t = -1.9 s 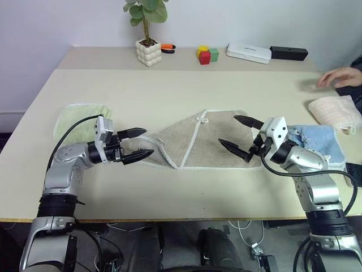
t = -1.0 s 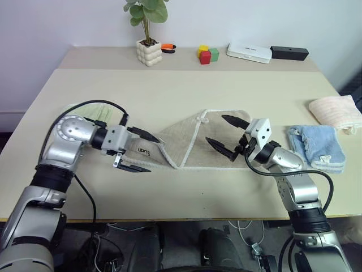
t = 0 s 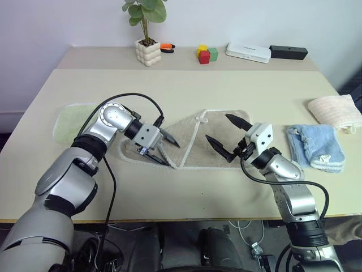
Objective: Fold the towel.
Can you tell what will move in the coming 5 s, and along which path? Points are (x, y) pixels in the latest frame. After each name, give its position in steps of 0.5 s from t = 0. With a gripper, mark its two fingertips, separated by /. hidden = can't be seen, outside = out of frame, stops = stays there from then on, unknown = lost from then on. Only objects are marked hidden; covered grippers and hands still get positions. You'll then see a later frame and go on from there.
beige towel with white trim: (191, 143) (191, 143) (187, 142) (186, 141) (186, 141) (184, 141) (178, 127) (173, 114) (170, 119) (172, 137) (172, 144)
left gripper: (180, 148)/(170, 166) (171, 158)/(170, 162) (160, 113)/(162, 116) (154, 109)/(156, 111) (158, 111)/(159, 113) (133, 104)/(135, 106) (125, 99)/(126, 101) (116, 95)/(118, 97) (111, 108)/(113, 110) (99, 133)/(102, 136) (94, 142)/(97, 144)
right gripper: (225, 114)/(205, 135) (228, 114)/(208, 134) (233, 102)/(228, 100) (233, 113)/(228, 110) (236, 113)/(234, 112) (234, 116)/(232, 117) (232, 108)/(230, 110) (230, 100)/(228, 103) (233, 116)/(230, 120) (244, 145)/(241, 149) (251, 146)/(249, 150)

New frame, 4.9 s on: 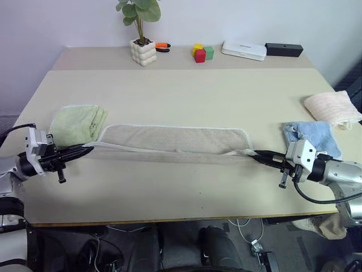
left gripper: (92, 146)/(94, 148) (103, 127)/(106, 129) (110, 121)/(112, 123) (108, 120)/(118, 128) (115, 108)/(124, 115) (128, 95)/(131, 97) (129, 105)/(131, 106) (129, 114)/(131, 115) (135, 118)/(137, 123) (142, 118)/(144, 133) (145, 120)/(146, 140)
right gripper: (252, 151)/(249, 155) (250, 128)/(248, 133) (247, 120)/(244, 124) (245, 118)/(236, 131) (241, 106)/(233, 118) (233, 96)/(231, 98) (237, 109)/(235, 111) (241, 123)/(239, 125) (244, 133)/(242, 133) (249, 148)/(248, 144) (249, 154)/(246, 147)

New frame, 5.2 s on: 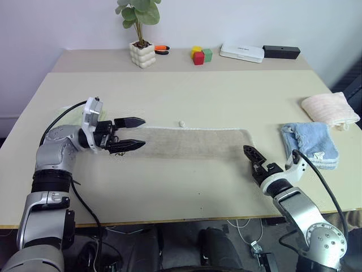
beige towel with white trim: (174, 143) (174, 143) (186, 144) (182, 143) (169, 142) (167, 144) stops
left gripper: (146, 122)/(146, 142) (143, 121)/(145, 143) (141, 121)/(144, 142) (132, 119)/(136, 139) (124, 119)/(128, 139) (125, 122)/(129, 143) (125, 121)/(130, 141) (128, 121)/(133, 142) (132, 122)/(137, 142) (135, 123)/(140, 143) (134, 130)/(138, 145)
right gripper: (248, 154)/(244, 146) (245, 147)/(244, 145) (259, 147)/(258, 145) (240, 136)/(239, 134) (200, 139)/(197, 139) (186, 148)/(182, 152) (180, 146)/(171, 158) (185, 140)/(172, 154) (191, 135)/(182, 143) (196, 129)/(185, 138) (198, 120)/(183, 138)

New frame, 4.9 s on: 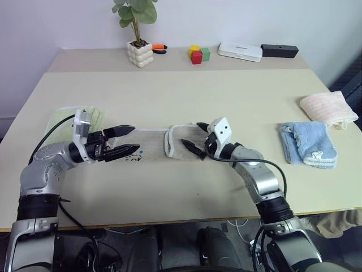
beige towel with white trim: (166, 144) (166, 144) (167, 144) (167, 143) (176, 142) (189, 138) (195, 138) (197, 142) stops
left gripper: (135, 128)/(140, 146) (128, 141)/(130, 142) (124, 144)/(125, 141) (122, 145)/(122, 142) (139, 137)/(140, 135) (183, 132)/(184, 131) (211, 136)/(214, 139) (216, 140)/(224, 150) (209, 115)/(219, 126) (193, 106)/(196, 108) (193, 118)/(195, 120)
right gripper: (196, 123)/(181, 139) (205, 109)/(192, 133) (201, 110)/(188, 134) (200, 110)/(187, 133) (216, 113)/(203, 136) (235, 119)/(222, 143) (244, 118)/(229, 143) (246, 112)/(229, 137) (248, 97)/(227, 118) (229, 100)/(211, 115) (202, 121)/(197, 124)

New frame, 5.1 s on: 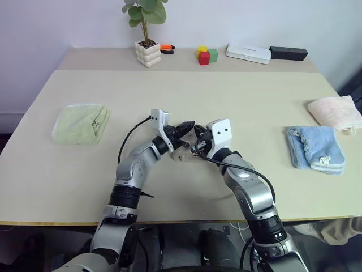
beige towel with white trim: (199, 143) (199, 143) (197, 143) (196, 143) (196, 143) (195, 140) (240, 122) (321, 114) (323, 133) (316, 138) (316, 139)
left gripper: (193, 121)/(195, 122) (191, 129)/(192, 130) (177, 122)/(191, 125) (166, 121)/(179, 131) (158, 120)/(166, 138) (153, 118)/(159, 141) (158, 111)/(165, 134) (170, 103)/(174, 126) (173, 105)/(177, 127) (173, 105)/(177, 127) (176, 105)/(181, 127)
right gripper: (196, 125)/(194, 126) (212, 131)/(210, 133) (223, 132)/(210, 129) (221, 135)/(210, 132) (213, 143)/(207, 137) (207, 140)/(206, 138) (254, 124)/(252, 121) (335, 120)/(335, 117) (335, 140)/(335, 137) (323, 153)/(325, 148) (326, 153)/(334, 139)

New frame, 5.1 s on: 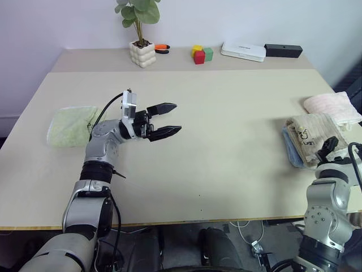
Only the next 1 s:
left gripper: (177, 105)/(182, 128) (164, 114)/(170, 136) (149, 126)/(157, 147)
right gripper: (326, 153)/(335, 137) (292, 135)/(294, 133) (244, 113)/(235, 128)

